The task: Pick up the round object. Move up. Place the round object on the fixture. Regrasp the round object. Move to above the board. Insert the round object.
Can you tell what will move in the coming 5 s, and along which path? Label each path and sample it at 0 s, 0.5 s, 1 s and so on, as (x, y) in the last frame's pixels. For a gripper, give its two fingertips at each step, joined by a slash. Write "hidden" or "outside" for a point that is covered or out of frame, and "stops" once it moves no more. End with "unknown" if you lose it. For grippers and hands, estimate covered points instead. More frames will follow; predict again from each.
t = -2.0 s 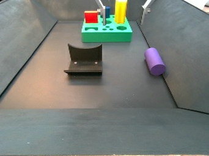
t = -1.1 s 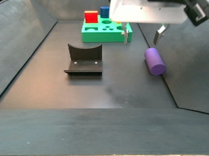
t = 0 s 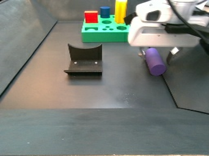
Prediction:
purple cylinder: (155, 62) (150, 62) (145, 62) (139, 62) (139, 61) (139, 59) (141, 52) (143, 43) (147, 29) (151, 16) (146, 13)
gripper: (142, 62)/(165, 62) (143, 63)/(166, 63) (130, 65)/(152, 65) (132, 69)/(142, 69) (132, 68)/(142, 68) (132, 67)/(142, 67) (134, 59)/(144, 60) (135, 51)/(146, 52) (138, 39)/(150, 39) (142, 22)/(155, 22) (136, 24)/(149, 25)

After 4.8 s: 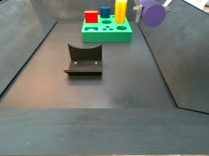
purple cylinder: (152, 11) (137, 16) (121, 20) (106, 17) (94, 12) (86, 17) (84, 32) hidden (84, 54) stops
gripper: (141, 21)/(154, 22) (127, 28)/(141, 28) (111, 31)/(126, 32) (98, 26)/(112, 27) (87, 21)/(101, 22) (77, 20)/(91, 20) (79, 38)/(91, 38) (80, 55)/(90, 55) (79, 61)/(89, 61) (71, 56)/(95, 57) (68, 39)/(94, 40)

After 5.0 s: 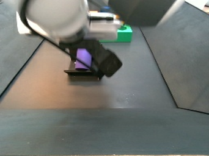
gripper: (68, 39)/(94, 40) (67, 21)/(94, 21) (69, 4)/(96, 3) (69, 6)/(96, 4) (69, 7)/(96, 4) (69, 6)/(98, 4) (69, 5)/(98, 3) (68, 4)/(98, 1) (71, 16)/(99, 13) (73, 36)/(99, 34) (75, 50)/(98, 48)

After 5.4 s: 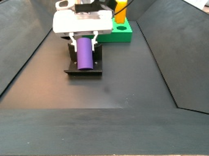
purple cylinder: (85, 54) (78, 38) (70, 21) (62, 4) hidden hidden hidden hidden hidden hidden hidden
gripper: (81, 53)/(91, 52) (74, 39)/(85, 38) (66, 21)/(79, 20) outside outside outside outside outside outside outside outside

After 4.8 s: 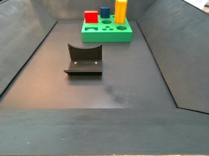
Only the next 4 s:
purple cylinder: hidden hidden hidden (107, 5) (106, 8) (105, 12) (107, 13) (108, 15) (109, 16)
gripper: outside outside outside outside/(111, 1) (106, 8)/(112, 9) (103, 7)/(109, 8) (103, 8)/(109, 9) (104, 8)/(111, 9) (107, 14)/(113, 15)

